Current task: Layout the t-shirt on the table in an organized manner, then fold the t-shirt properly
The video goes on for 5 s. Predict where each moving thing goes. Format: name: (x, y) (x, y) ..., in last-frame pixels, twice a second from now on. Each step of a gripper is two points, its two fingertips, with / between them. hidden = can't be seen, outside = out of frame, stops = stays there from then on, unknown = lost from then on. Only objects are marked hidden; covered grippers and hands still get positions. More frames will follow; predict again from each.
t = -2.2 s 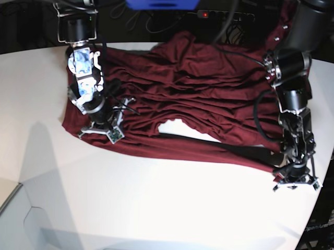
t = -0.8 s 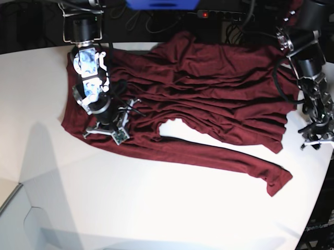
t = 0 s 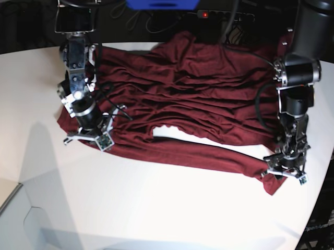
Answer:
dark red long-sleeve t-shirt: (184, 106) (184, 106) (184, 106) (184, 106) (184, 106) (184, 106) (184, 106) (184, 106) (184, 106) (186, 111) (187, 117)
robot's left gripper: (288, 177)/(278, 183) (280, 175)/(268, 179) (279, 138)/(268, 143) (284, 129)/(273, 133) (301, 126)/(290, 130) (295, 151)/(284, 156) (293, 140)/(283, 145) (283, 146)/(274, 151) (278, 152)/(277, 152) (294, 180)/(293, 181) (288, 187)/(287, 188)
robot's right gripper: (110, 147)/(109, 148) (114, 138)/(113, 139) (113, 135)/(112, 136) (113, 135)/(112, 136) (112, 140)/(112, 141) (113, 140)/(112, 141) (113, 140)/(112, 141) (113, 139)/(112, 140) (112, 139)/(112, 140) (111, 149)/(110, 149) (94, 170)/(94, 171)

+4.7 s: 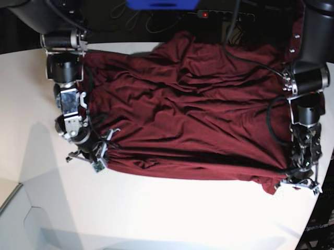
dark red long-sleeve t-shirt: (188, 114) (186, 120) (185, 120) (185, 120) (184, 121) (183, 121) (182, 122) (181, 123) (180, 124) (179, 125) (178, 126)
robot's left gripper: (294, 186)/(293, 186) (290, 187)/(289, 188) (294, 183)/(285, 188) (279, 147)/(269, 150) (292, 131)/(282, 134) (293, 133)/(284, 136) (280, 182)/(270, 186) (269, 162)/(259, 166) (284, 160)/(274, 164) (294, 197)/(284, 201) (268, 162)/(258, 164)
robot's right gripper: (106, 158)/(105, 158) (85, 180)/(84, 180) (88, 176)/(87, 176) (106, 176)/(105, 176) (113, 167)/(113, 168) (99, 167)/(98, 167) (90, 193)/(90, 194) (92, 152)/(91, 152) (90, 168)/(89, 169) (78, 181)/(77, 182) (89, 142)/(88, 143)

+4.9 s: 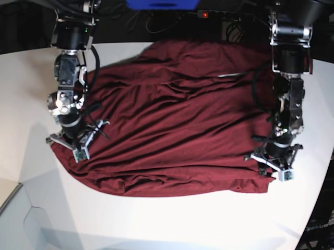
dark red long-sleeve t-shirt: (178, 126) (178, 127) (175, 130) (172, 134) (171, 135) (172, 135) (172, 134) (172, 133) (173, 131) stops
robot's left gripper: (271, 174)/(261, 176) (277, 152)/(267, 154) (278, 171)/(268, 175) (276, 181)/(266, 184) (279, 153)/(269, 157) (273, 120)/(263, 124) (284, 93)/(274, 96) (294, 82)/(284, 85) (292, 81)/(284, 84) (296, 81)/(295, 81) (304, 85)/(303, 85)
robot's right gripper: (86, 155)/(85, 155) (92, 140)/(91, 140) (86, 153)/(85, 153) (80, 157)/(79, 157) (76, 123)/(75, 123) (81, 115)/(80, 115) (79, 126)/(78, 126) (79, 127)/(78, 127) (77, 126)/(76, 126) stops

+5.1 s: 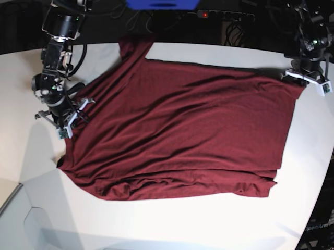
robot's left gripper: (302, 85)/(301, 85) (305, 81)/(294, 85) (315, 120)/(305, 126) (271, 144)/(261, 149) (278, 154)/(268, 159) (275, 161)/(264, 165) (276, 169)/(264, 174) (257, 133)/(244, 135) (213, 97)/(199, 94) (248, 114)/(234, 113) (249, 117)/(236, 116)
robot's right gripper: (75, 126)/(74, 126) (72, 127)/(71, 127) (69, 147)/(68, 147) (83, 148)/(83, 148) (79, 158)/(78, 158) (70, 158)/(69, 158) (61, 152)/(60, 152) (76, 93)/(65, 95) (76, 94)/(63, 96) (105, 81)/(92, 84) (127, 57)/(115, 61)

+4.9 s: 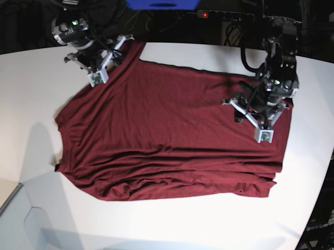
dark red long-sleeve t-shirt: (173, 131) (173, 131) (173, 132) (174, 135) (175, 140) (176, 143) (176, 143) (175, 143) (175, 143) (178, 144) (181, 145)
robot's left gripper: (249, 121)/(235, 120) (252, 119)/(239, 118) (259, 117)/(246, 116) (259, 106)/(246, 105) (208, 90)/(194, 86) (159, 78)/(145, 72) (155, 76)/(140, 70) (142, 79)/(128, 70) (131, 76)/(124, 72) (162, 91)/(161, 91) (237, 120)/(236, 120)
robot's right gripper: (120, 64)/(107, 67) (139, 48)/(127, 53) (138, 59)/(137, 59) (131, 123)/(130, 124) (133, 159)/(132, 160) (134, 159)/(133, 160) (132, 161)/(130, 162) (132, 162)/(130, 162) (132, 162)/(130, 163) (125, 170)/(124, 170) (123, 169)/(122, 170)

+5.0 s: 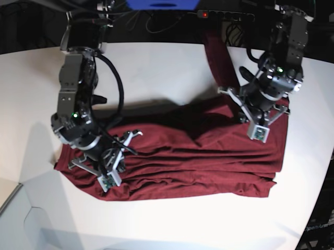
robot's left gripper: (237, 120)/(236, 120) (254, 143)/(253, 143) (236, 116)/(235, 115) (240, 99)/(218, 89) (266, 78)/(244, 73) (254, 76)/(240, 73) (259, 72)/(251, 70) (278, 78)/(277, 78) (292, 83)/(290, 83) (311, 87)/(310, 87) (315, 71)/(313, 71)
robot's right gripper: (123, 169)/(122, 170) (119, 167)/(118, 167) (119, 163)/(118, 163) (119, 159)/(118, 160) (120, 159)/(119, 159) (116, 156)/(115, 157) (113, 148)/(112, 149) (114, 126)/(113, 126) (93, 121)/(92, 121) (87, 121)/(86, 121) (86, 124)/(85, 125)

